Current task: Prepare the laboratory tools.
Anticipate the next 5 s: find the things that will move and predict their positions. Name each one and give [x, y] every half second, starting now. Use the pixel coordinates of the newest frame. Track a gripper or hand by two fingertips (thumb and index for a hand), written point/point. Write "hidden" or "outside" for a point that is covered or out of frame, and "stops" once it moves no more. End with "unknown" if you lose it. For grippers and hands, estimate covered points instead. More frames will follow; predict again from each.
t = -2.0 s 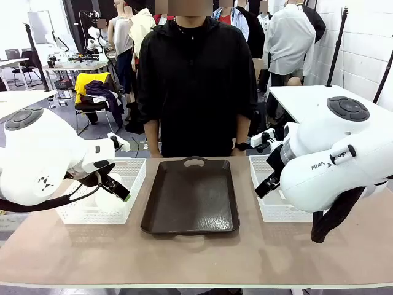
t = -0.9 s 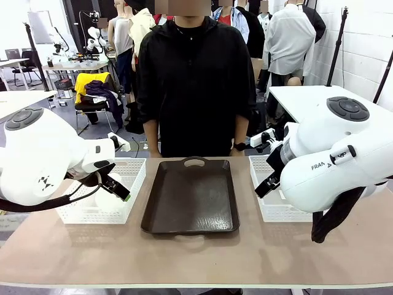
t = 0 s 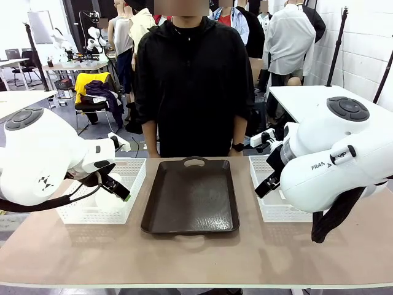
hand on the left: [161, 163]/[158, 171] [161, 163]/[158, 171] [161, 163]/[158, 171] [161, 163]/[158, 171] [163, 163]/[159, 171] [164, 163]/[160, 171] [165, 163]/[161, 171] [165, 163]/[161, 171] [165, 163]/[162, 172] [166, 163]/[163, 172] [174, 165]/[170, 173]
hand on the right: [227, 162]/[230, 171] [227, 162]/[230, 171] [227, 162]/[230, 171] [227, 162]/[230, 171] [227, 162]/[231, 171] [228, 162]/[231, 171] [228, 162]/[232, 171] [229, 161]/[233, 170] [231, 154]/[240, 163] [250, 144]/[271, 153] [250, 144]/[270, 153]
robot's left gripper: [127, 198]/[107, 186] [127, 189]/[107, 179] [112, 167]/[97, 163] [73, 162]/[70, 165] [50, 161]/[55, 168] [48, 174]/[51, 181] [46, 174]/[49, 181] [48, 173]/[51, 180] stops
robot's right gripper: [279, 180]/[259, 195] [275, 181]/[255, 196] [288, 145]/[266, 151] [333, 140]/[316, 136] [346, 159]/[331, 148] [354, 172]/[339, 158] [361, 171]/[346, 157] [361, 168]/[346, 154] stops

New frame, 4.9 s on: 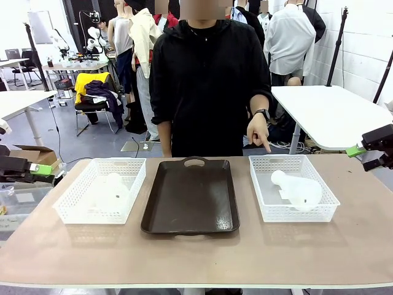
hand on the left: [174, 165]/[171, 173] [173, 164]/[169, 173] [163, 164]/[159, 173] [160, 165]/[156, 173] stops
hand on the right: [251, 144]/[270, 152] [249, 144]/[268, 153] [244, 141]/[265, 151] [242, 140]/[262, 149] [239, 141]/[259, 151] stops
robot's right gripper: [362, 168]/[346, 154] [362, 168]/[347, 154] [359, 160]/[339, 151] [318, 143]/[296, 155] [309, 146]/[292, 163] [295, 151]/[276, 163] [296, 162]/[276, 171] [293, 168]/[275, 176] [290, 168]/[272, 177] [290, 171]/[272, 179] [290, 173]/[272, 181]

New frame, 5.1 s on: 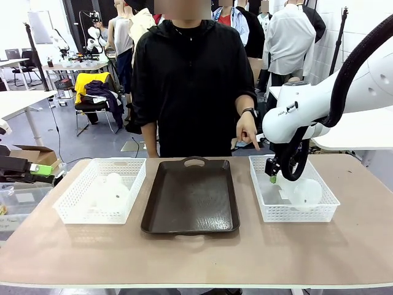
translucent conical flask with white cap: [299, 190] [301, 190] [302, 189] [302, 189] [302, 189] [302, 189] [302, 189] [302, 189] [302, 189] [294, 179] [280, 165]
hand on the left: [160, 165]/[156, 173] [160, 165]/[156, 173] [161, 165]/[157, 173] [161, 165]/[157, 173] [160, 165]/[157, 173] [160, 165]/[156, 173] [165, 163]/[161, 172] [174, 162]/[171, 171] [169, 161]/[165, 170] [164, 161]/[161, 170] [161, 162]/[157, 170]
hand on the right: [239, 141]/[259, 149] [239, 141]/[259, 150] [239, 141]/[259, 151] [239, 141]/[259, 151] [238, 141]/[256, 148] [235, 140]/[252, 145] [212, 146]/[214, 155] [215, 146]/[216, 156] [213, 146]/[216, 156] [211, 145]/[214, 155] [210, 145]/[213, 155]
robot's right gripper: [289, 173]/[272, 181] [285, 176]/[274, 182] [286, 176]/[275, 182] [286, 176]/[275, 181] [286, 176]/[275, 181] [286, 176]/[275, 181] [286, 176]/[275, 181] [286, 176]/[275, 181] [286, 176]/[275, 181] [289, 155]/[277, 161] [267, 141]/[255, 147]

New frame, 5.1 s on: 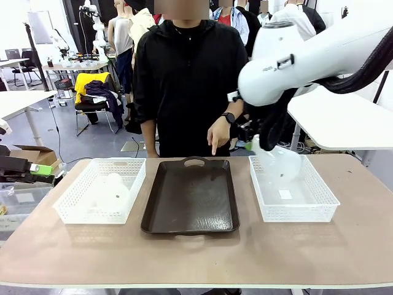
translucent conical flask with white cap: [278, 162] [243, 172] [216, 181] [210, 184] stops
hand on the left: [160, 162]/[157, 170] [160, 162]/[156, 170] [160, 162]/[157, 170] [161, 162]/[157, 170] [166, 161]/[162, 170] [171, 161]/[167, 170] [168, 161]/[164, 170] [165, 161]/[161, 170] [163, 161]/[159, 170] [163, 161]/[160, 170] [168, 162]/[164, 170]
hand on the right: [209, 145]/[213, 155] [208, 144]/[212, 154] [208, 143]/[211, 154] [206, 141]/[209, 152] [207, 139]/[210, 150] [210, 138]/[212, 149] [210, 138]/[212, 149] [209, 138]/[212, 149] [209, 136]/[211, 146] [212, 129]/[212, 137] [237, 131]/[235, 138]
robot's right gripper: [257, 142]/[245, 148] [223, 157]/[212, 163] [202, 167]/[191, 173] [197, 172]/[187, 177] stops

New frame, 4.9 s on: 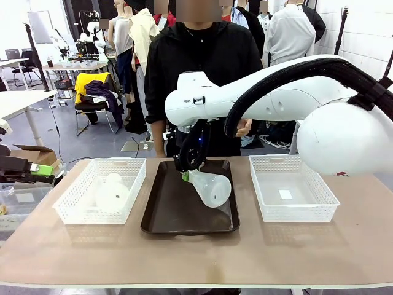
translucent conical flask with white cap: [209, 187] [209, 187] [209, 187] [195, 165] [190, 150] [192, 153] [194, 157] [196, 160] [192, 163] [193, 162] [198, 165]
hand on the left: [168, 162]/[164, 170] [170, 161]/[167, 170] [163, 162]/[160, 170] stops
hand on the right: [238, 130]/[235, 137] [235, 134]/[236, 141] [226, 160]/[230, 168] stops
robot's right gripper: [197, 174]/[186, 179] [197, 174]/[186, 179] [196, 173]/[186, 178] [179, 150]/[169, 155] [169, 129]/[164, 137] [168, 122]/[166, 131] [186, 130]/[184, 140] [186, 132]/[185, 142] [183, 135]/[181, 145] [185, 135]/[182, 143] [190, 136]/[186, 149]

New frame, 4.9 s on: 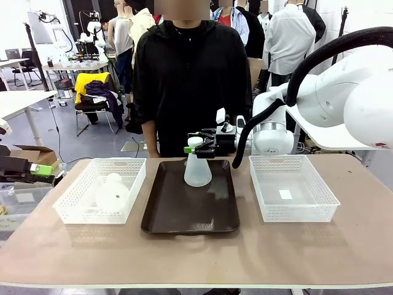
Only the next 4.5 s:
hand on the left: [161, 163]/[157, 171] [161, 163]/[157, 171] [161, 163]/[157, 171] [159, 162]/[155, 170] [146, 143]/[127, 147] [150, 147]/[134, 157] [148, 146]/[131, 155] [146, 146]/[129, 155] [143, 146]/[127, 156] [143, 146]/[126, 157]
hand on the right: [226, 162]/[230, 171] [226, 162]/[230, 171] [226, 162]/[230, 171] [226, 162]/[230, 171] [226, 162]/[230, 171] [236, 162]/[240, 171] [235, 162]/[239, 171] [234, 162]/[237, 171] [230, 163]/[233, 171] [228, 163]/[232, 171]
robot's left gripper: [49, 173]/[52, 180] [49, 173]/[52, 180] [49, 173]/[52, 180] [49, 173]/[52, 180] [49, 173]/[52, 180] [49, 173]/[52, 180] [49, 173]/[52, 180] [49, 173]/[52, 180] [50, 172]/[53, 179] [88, 119]/[79, 128]
robot's right gripper: [189, 137]/[185, 149] [192, 135]/[188, 149] [196, 142]/[193, 154] [196, 140]/[193, 152] [196, 140]/[193, 152] [200, 135]/[198, 149] [247, 128]/[243, 140] [287, 121]/[276, 134] stops

